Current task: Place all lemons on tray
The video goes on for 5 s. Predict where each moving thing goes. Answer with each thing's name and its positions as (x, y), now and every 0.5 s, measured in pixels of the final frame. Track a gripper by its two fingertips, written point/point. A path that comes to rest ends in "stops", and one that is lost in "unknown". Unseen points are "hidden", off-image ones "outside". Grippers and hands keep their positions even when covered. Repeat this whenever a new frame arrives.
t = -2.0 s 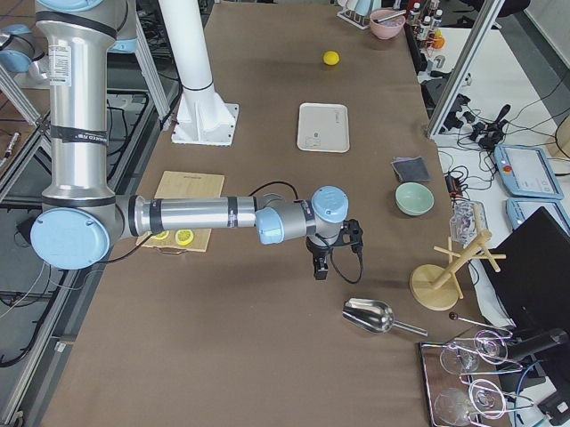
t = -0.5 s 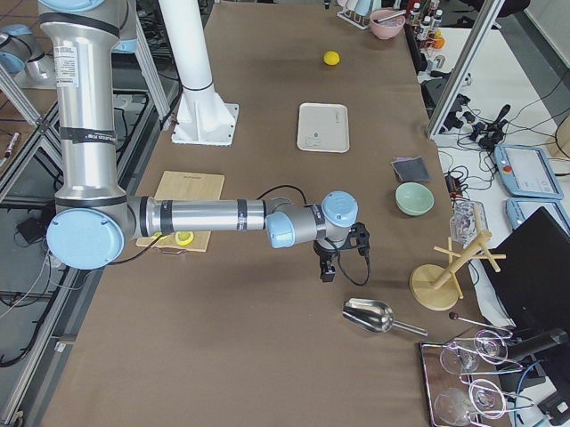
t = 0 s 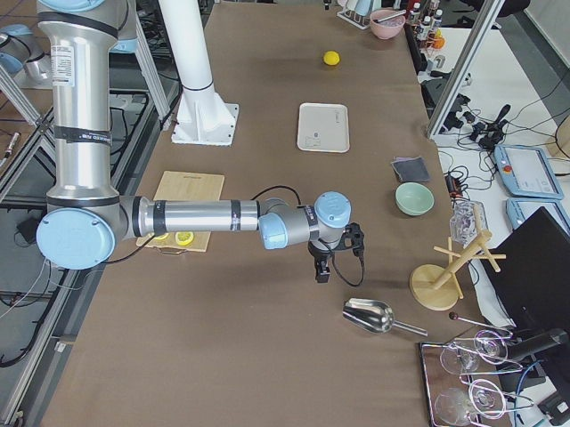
yellow lemon: (331, 58) (331, 58) (331, 58) (331, 58) (331, 58) (331, 58) (331, 58) (331, 59) (331, 60) (330, 69) (328, 84)
robot's left gripper: (330, 7)/(327, 13) (339, 26)/(335, 32) (341, 43)/(336, 48) (335, 54)/(330, 59) (339, 48)/(334, 53) (338, 47)/(333, 54) (333, 54)/(328, 60) (329, 58)/(324, 64) (328, 60)/(325, 64) (331, 69)/(331, 74) (325, 89)/(327, 93)
robot's right gripper: (314, 247)/(318, 274) (317, 233)/(321, 259) (317, 230)/(321, 255) (316, 230)/(320, 255) stops

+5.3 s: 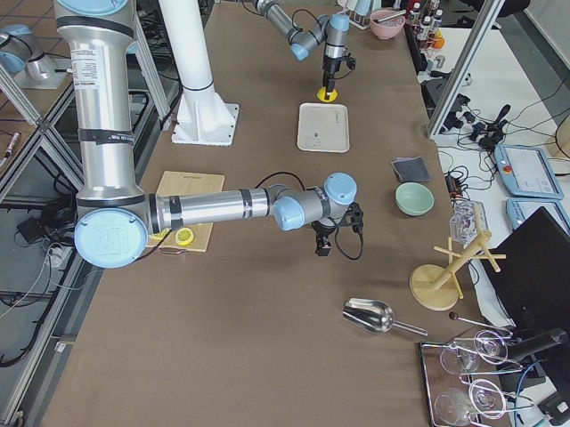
green lemon: hidden hidden hidden (316, 221) (316, 221) (316, 221) (316, 220) (318, 213) (325, 188) (330, 167) (329, 155)
robot's left gripper: (322, 96)/(323, 101) (321, 97)/(324, 104) (336, 79)/(340, 86) (346, 54)/(346, 60) (344, 48)/(342, 55) stops
robot's right gripper: (314, 227)/(318, 252) (314, 226)/(318, 251) (314, 220)/(318, 244) (314, 208)/(316, 231) (311, 205)/(315, 226) (308, 203)/(316, 222) (306, 209)/(316, 227) (311, 212)/(316, 222) (322, 180)/(325, 190) (324, 137)/(325, 146) (322, 123)/(323, 135)

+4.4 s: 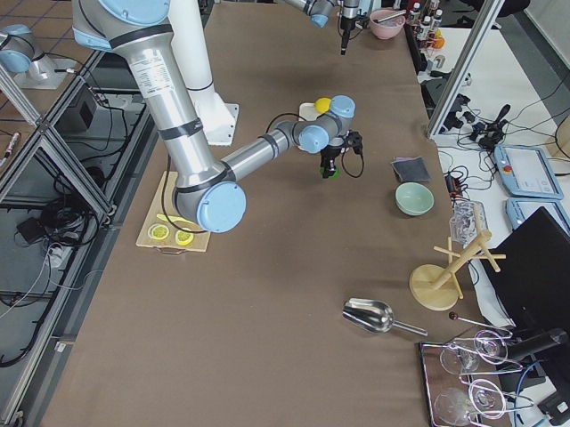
green lemon: (330, 171) (329, 158) (328, 145) (327, 136) stops
robot's left gripper: (343, 48)/(341, 55) (343, 48)/(341, 55) (343, 48)/(341, 55) (346, 42)/(344, 48) (349, 23)/(347, 29) outside/(343, 4) outside outside outside outside outside
robot's right gripper: (323, 147)/(324, 157) (322, 125)/(323, 134) (325, 122)/(326, 137) (336, 130)/(336, 147) (339, 163)/(342, 183) (331, 206)/(338, 230) (309, 256)/(316, 284) (302, 273)/(305, 304) (299, 277)/(301, 308) (299, 274)/(302, 305) (301, 272)/(304, 303)

